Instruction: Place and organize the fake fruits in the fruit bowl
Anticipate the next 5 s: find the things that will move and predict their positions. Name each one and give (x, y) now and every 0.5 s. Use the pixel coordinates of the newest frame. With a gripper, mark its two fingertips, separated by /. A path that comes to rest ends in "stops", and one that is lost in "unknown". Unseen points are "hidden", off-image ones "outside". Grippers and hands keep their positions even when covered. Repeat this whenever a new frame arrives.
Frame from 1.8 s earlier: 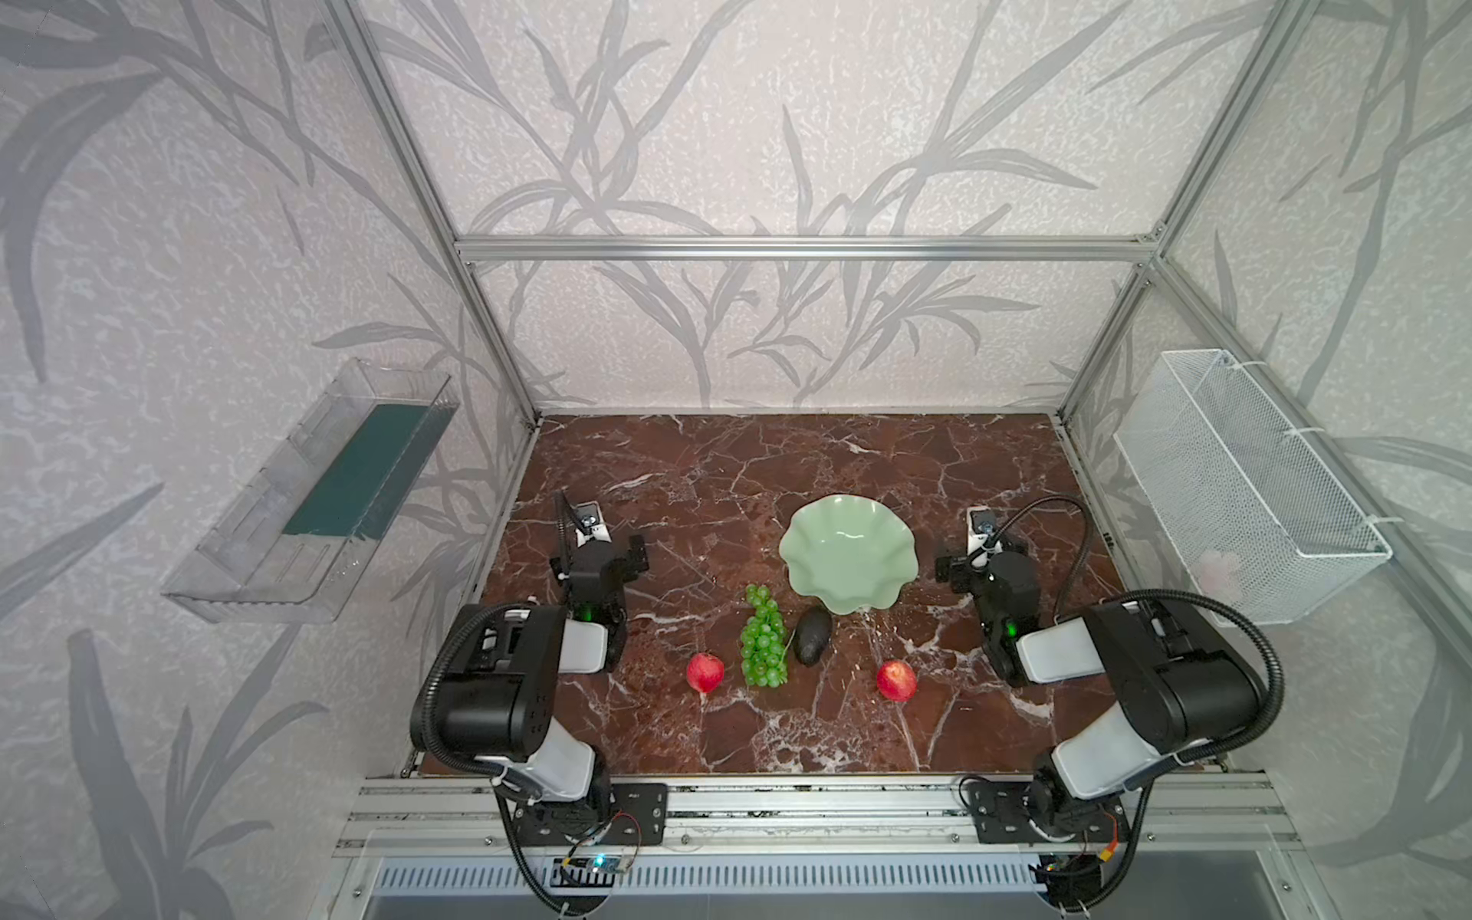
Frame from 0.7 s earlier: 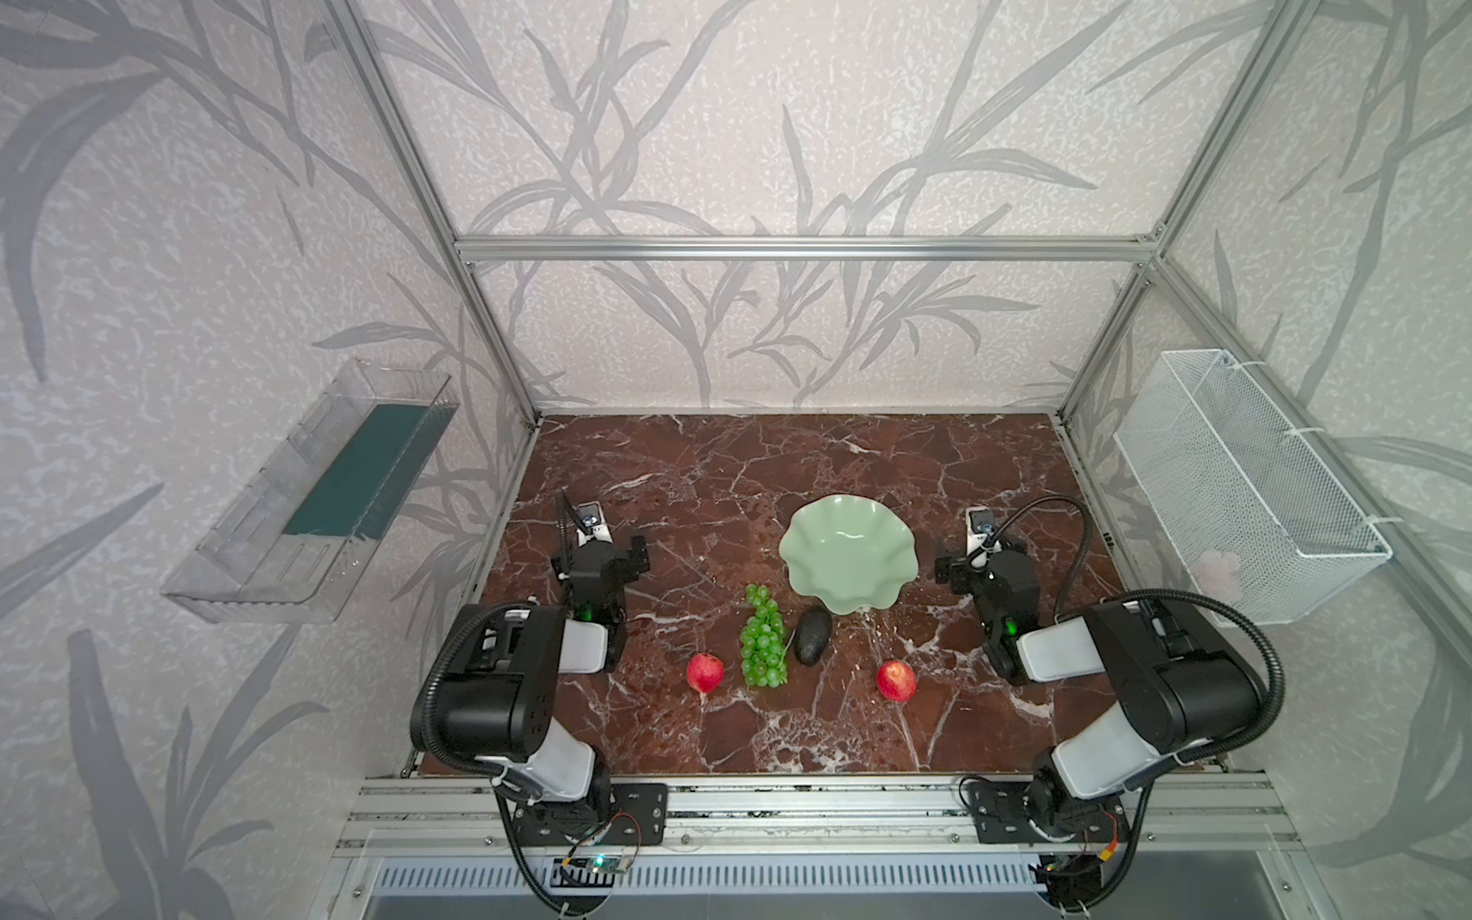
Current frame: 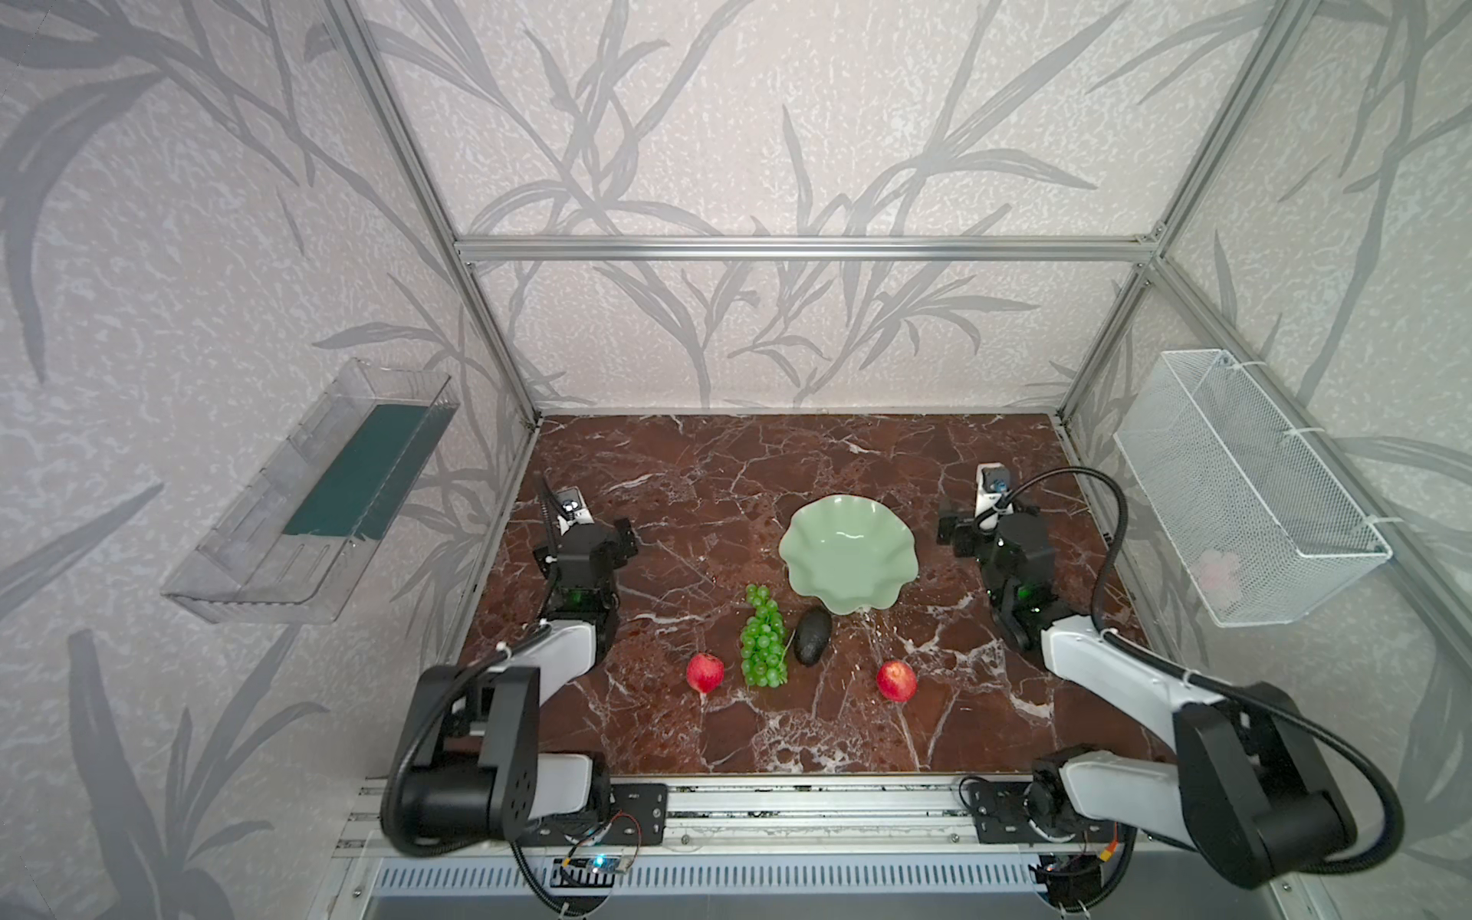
red apple: (704, 672) (704, 672) (704, 672) (704, 672) hidden hidden hidden hidden hidden hidden (842, 538)
robot's left gripper: (554, 532)/(611, 514) (572, 534)/(622, 509) (646, 615)/(695, 600) (679, 657)/(729, 649) (693, 673)/(737, 668) (697, 677)/(726, 672) (715, 614)/(743, 612) (805, 527)/(831, 528) (836, 536)/(859, 538) (828, 541)/(864, 544) (819, 512)/(863, 512)
robot's right gripper: (945, 494)/(1005, 491) (925, 505)/(977, 508) (910, 526)/(961, 525) (905, 530)/(956, 528) (904, 536)/(955, 533) (904, 537)/(955, 534) (905, 538)/(956, 535) (914, 548)/(966, 545) (916, 562)/(967, 558) (916, 571)/(968, 567) (891, 613)/(940, 598)

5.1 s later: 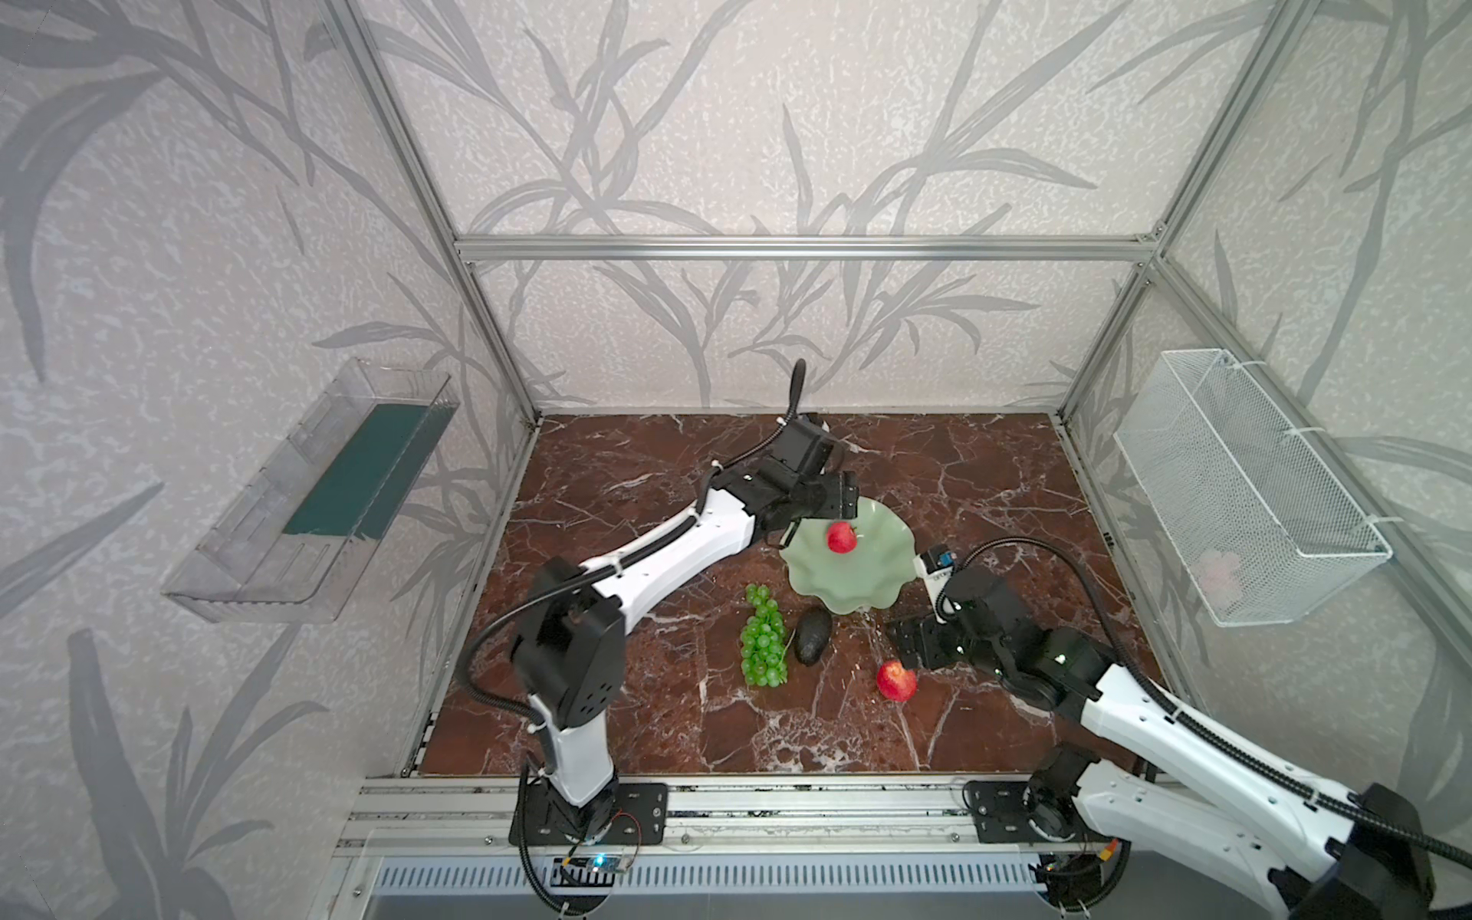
red-yellow apple: (895, 681) hidden hidden hidden hidden hidden hidden (869, 557) stops
robot's left gripper: (812, 492)/(857, 492) (702, 535)/(759, 533) (634, 571)/(695, 563) (627, 585)/(688, 576) (616, 603)/(676, 593) (606, 619)/(666, 606) (606, 619)/(665, 607) (693, 615)/(740, 614) (781, 623)/(823, 635) (810, 637)/(844, 648) (808, 630)/(843, 640)
robot's right gripper: (885, 628)/(933, 611) (869, 676)/(913, 660) (869, 677)/(903, 669) (879, 651)/(907, 643) (874, 554)/(901, 549) (855, 547)/(879, 542) (847, 540)/(883, 533) (880, 536)/(932, 525) (903, 559)/(956, 547) (911, 565)/(966, 554) (917, 567)/(972, 556)

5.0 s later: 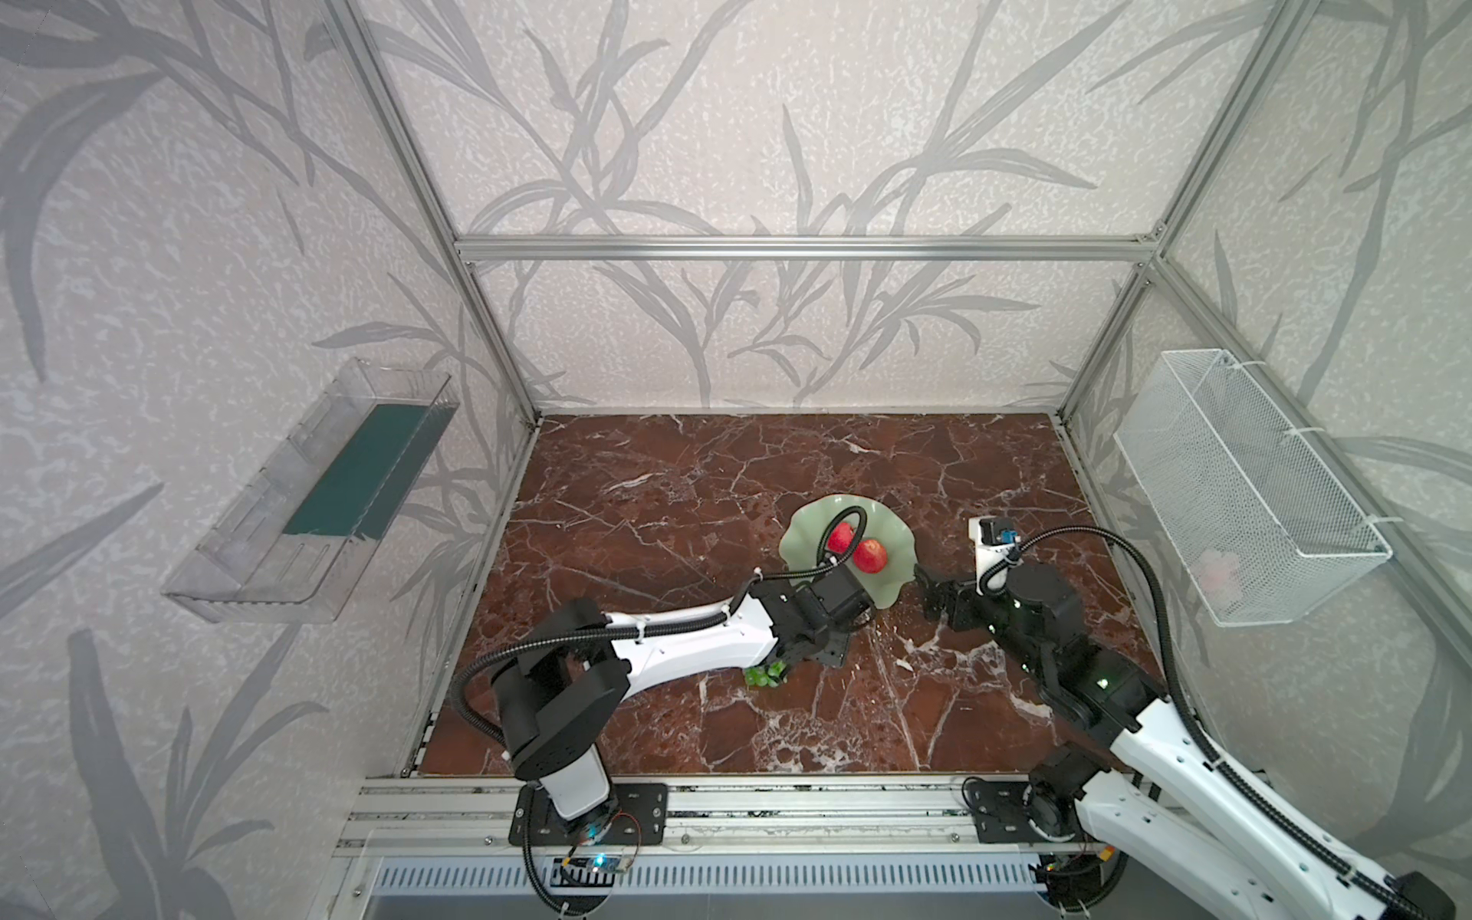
robot's left gripper: (808, 630)/(843, 640) (792, 632)/(828, 643) (789, 626)/(819, 632) (787, 642)/(813, 648) (811, 603)/(836, 612) (833, 573)/(858, 575) (836, 578)/(860, 578) (826, 554)/(868, 554) (657, 539)/(717, 529) (590, 587)/(654, 571) (585, 595)/(648, 580)
robot's right gripper: (917, 567)/(972, 556) (920, 570)/(976, 560) (922, 571)/(978, 561) (923, 571)/(979, 561) (923, 571)/(979, 561) (928, 574)/(984, 563) (930, 576)/(987, 565) (919, 579)/(970, 567) (800, 642)/(849, 607) (736, 655)/(787, 624) (730, 657)/(777, 634)

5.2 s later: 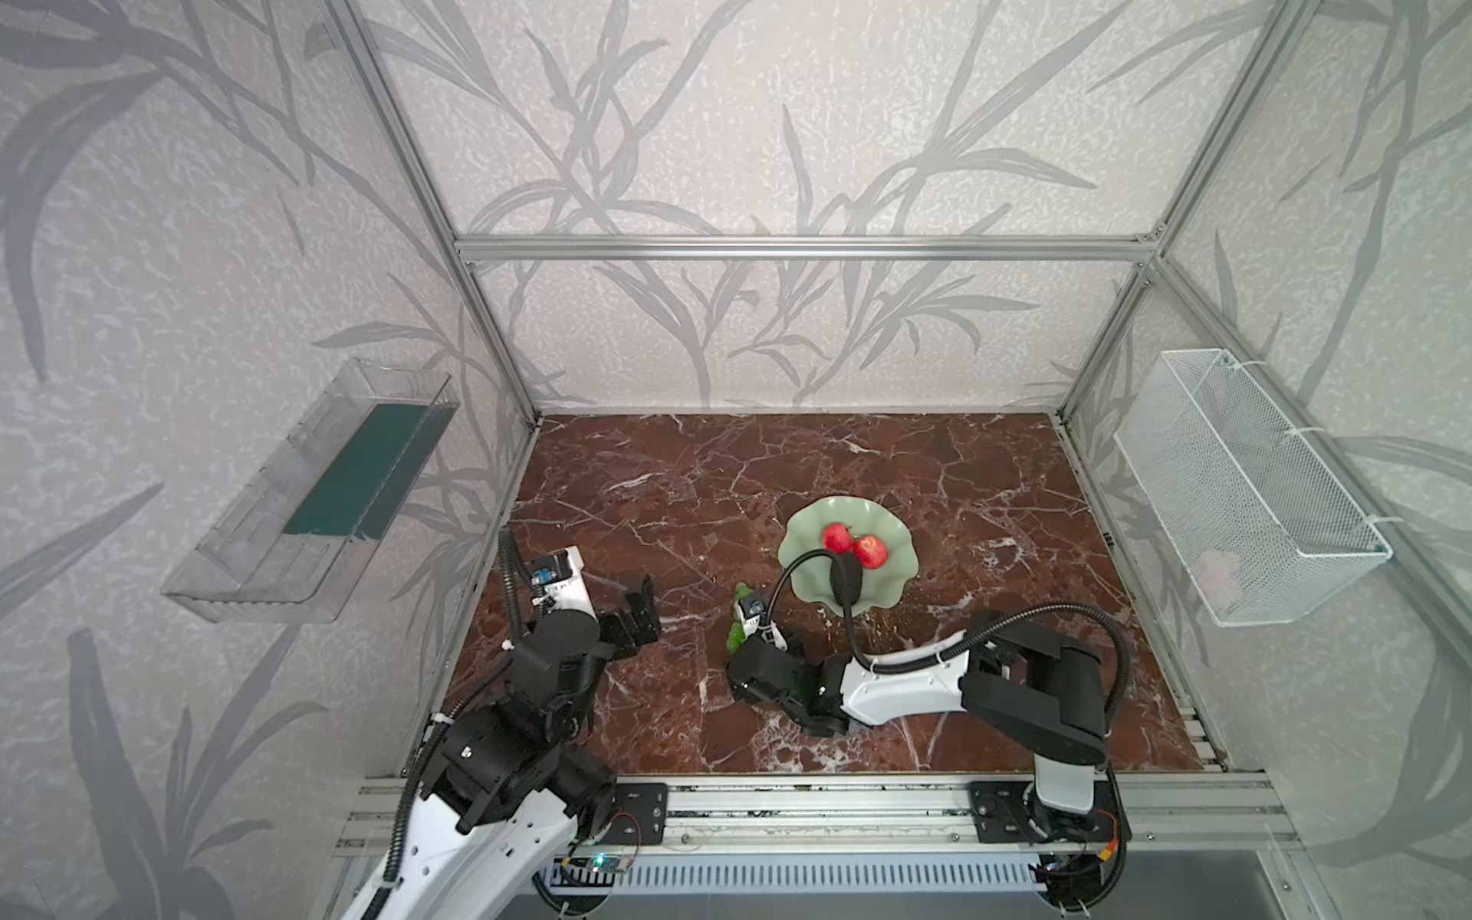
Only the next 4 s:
green grape bunch: (752, 644) (750, 644) (766, 614) (821, 550) (821, 563) stops
robot's left gripper: (586, 596)/(649, 581) (589, 596)/(651, 582) (592, 597)/(654, 583) (592, 596)/(655, 582) (593, 596)/(656, 582) (593, 595)/(656, 581) (573, 588)/(638, 577) (563, 573)/(621, 559) (558, 550)/(613, 533)
robot's right gripper: (727, 656)/(767, 637) (742, 652)/(764, 640) (763, 602)/(784, 591) (815, 537)/(836, 529) (810, 554)/(830, 546) (807, 546)/(854, 527) (922, 530)/(981, 524) (958, 549)/(1018, 548) (951, 533)/(1009, 529)

